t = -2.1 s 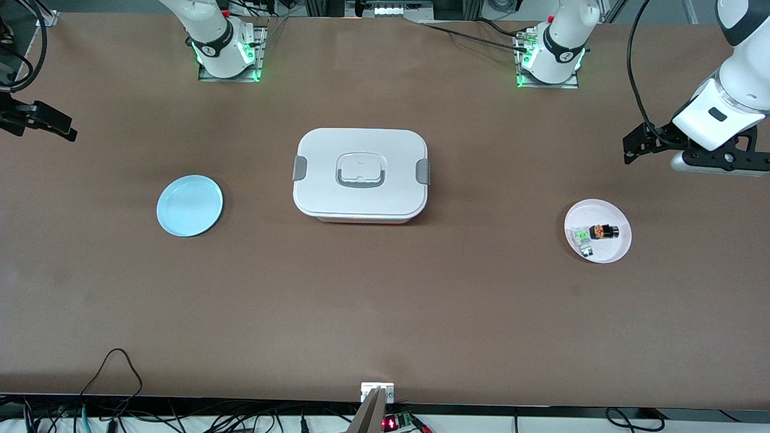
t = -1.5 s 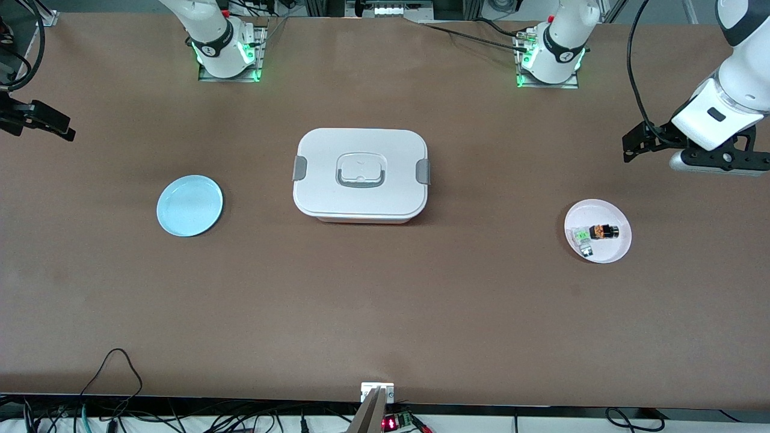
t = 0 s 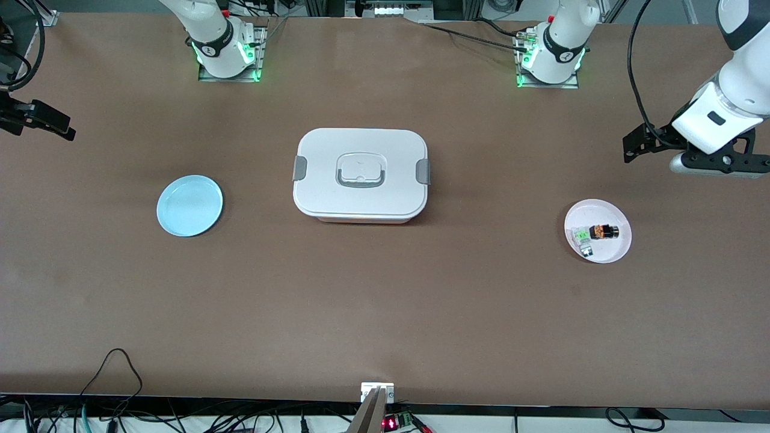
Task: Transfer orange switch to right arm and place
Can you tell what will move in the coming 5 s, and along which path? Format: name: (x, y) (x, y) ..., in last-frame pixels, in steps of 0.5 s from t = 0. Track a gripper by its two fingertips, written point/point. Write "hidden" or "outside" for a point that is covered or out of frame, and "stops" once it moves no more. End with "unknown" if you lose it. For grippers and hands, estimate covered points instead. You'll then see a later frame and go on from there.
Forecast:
robot's left gripper: (626, 159)/(674, 162) (615, 175)/(658, 178) (635, 199)/(675, 197) (619, 225)/(654, 222) (592, 227)/(624, 225) (590, 231)/(621, 231) (589, 234)/(620, 234) (593, 233)/(624, 233) (591, 232)/(622, 232) (589, 231)/(619, 231) (590, 233)/(613, 233)

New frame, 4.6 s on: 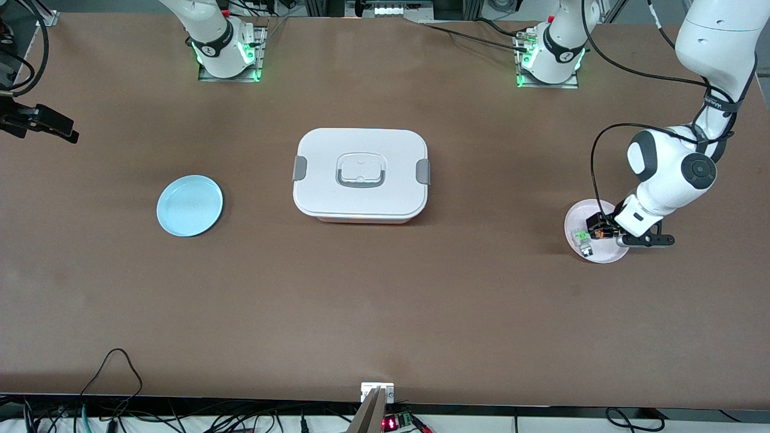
orange and black switch: (604, 232) (612, 231) (621, 230) (609, 228) (566, 225) (511, 218) (449, 200) (377, 181) (326, 175) (301, 178) (294, 185)
robot's left gripper: (589, 231)/(619, 231) (590, 233)/(613, 233) (594, 234)/(617, 234) (618, 222)/(645, 227) (563, 212)/(581, 231) (507, 206)/(513, 232) (450, 183)/(448, 215) (376, 169)/(377, 202) (318, 154)/(320, 187) (299, 162)/(303, 195) (289, 168)/(294, 201)
robot's right gripper: (27, 135)/(74, 140) (27, 135)/(74, 140) (29, 137)/(77, 142) (53, 157)/(97, 161) (78, 157)/(116, 159) (122, 165)/(147, 165) (172, 184)/(179, 184) (205, 190)/(201, 193) (246, 188)/(244, 189) (266, 183)/(266, 184) (281, 175)/(284, 174)

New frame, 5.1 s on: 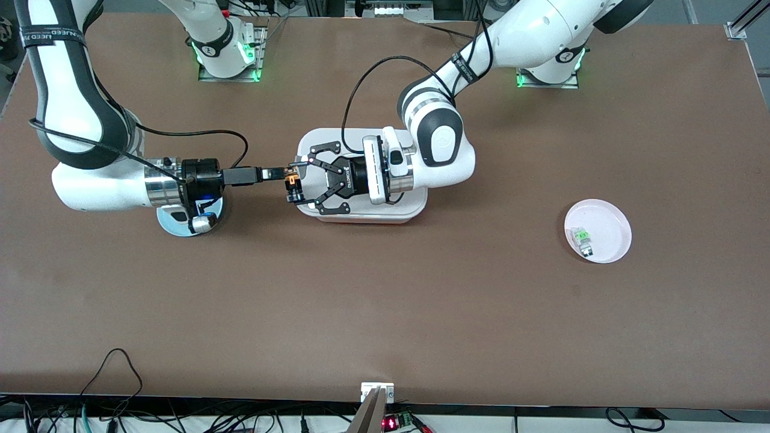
orange and black switch: (294, 186) (292, 186) (291, 186) (291, 186) (293, 184) (289, 183) (274, 184) (236, 188) (192, 192) (171, 198) (174, 203)
robot's left gripper: (289, 168)/(294, 202) (286, 167)/(291, 200) (286, 168)/(291, 201) (286, 169)/(291, 202) (278, 161)/(290, 205) (281, 165)/(294, 209) (296, 159)/(309, 203) (312, 169)/(324, 214) (350, 176)/(354, 224) (387, 174)/(387, 220) (433, 162)/(431, 205)
robot's right gripper: (282, 174)/(285, 173) (287, 174)/(291, 173) (294, 175)/(296, 175) (293, 176)/(295, 175) (296, 173)/(298, 172) (293, 172)/(295, 171) (277, 175)/(280, 173) (239, 180)/(249, 177) (175, 192)/(190, 189) (159, 202)/(171, 192) (160, 212)/(168, 198)

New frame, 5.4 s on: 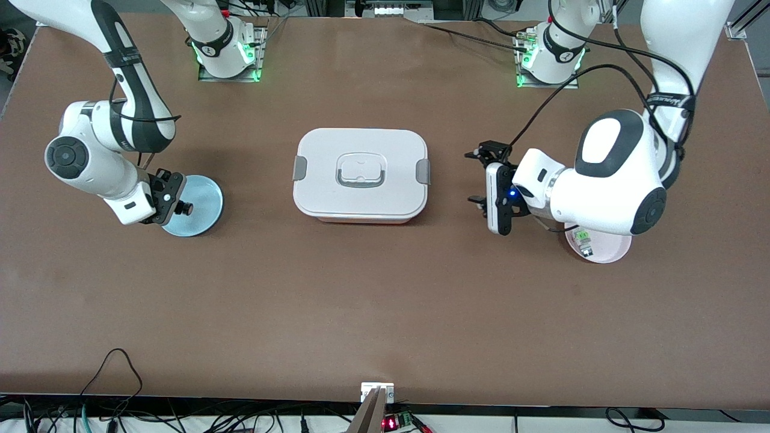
robot's left gripper: (465, 156)/(467, 195) (508, 147)/(522, 182) (540, 137)/(570, 164) (606, 157)/(655, 168) (643, 170)/(693, 174) (634, 172)/(684, 176) (635, 175)/(685, 179) (626, 174)/(676, 180) stops
robot's right gripper: (168, 213)/(174, 200) (178, 210)/(184, 198) (180, 215)/(185, 202) (176, 220)/(183, 199) (157, 220)/(172, 190) (114, 220)/(144, 192) (109, 199)/(148, 192) (46, 165)/(91, 171) (0, 146)/(49, 154) (9, 134)/(56, 142) (8, 126)/(56, 133)

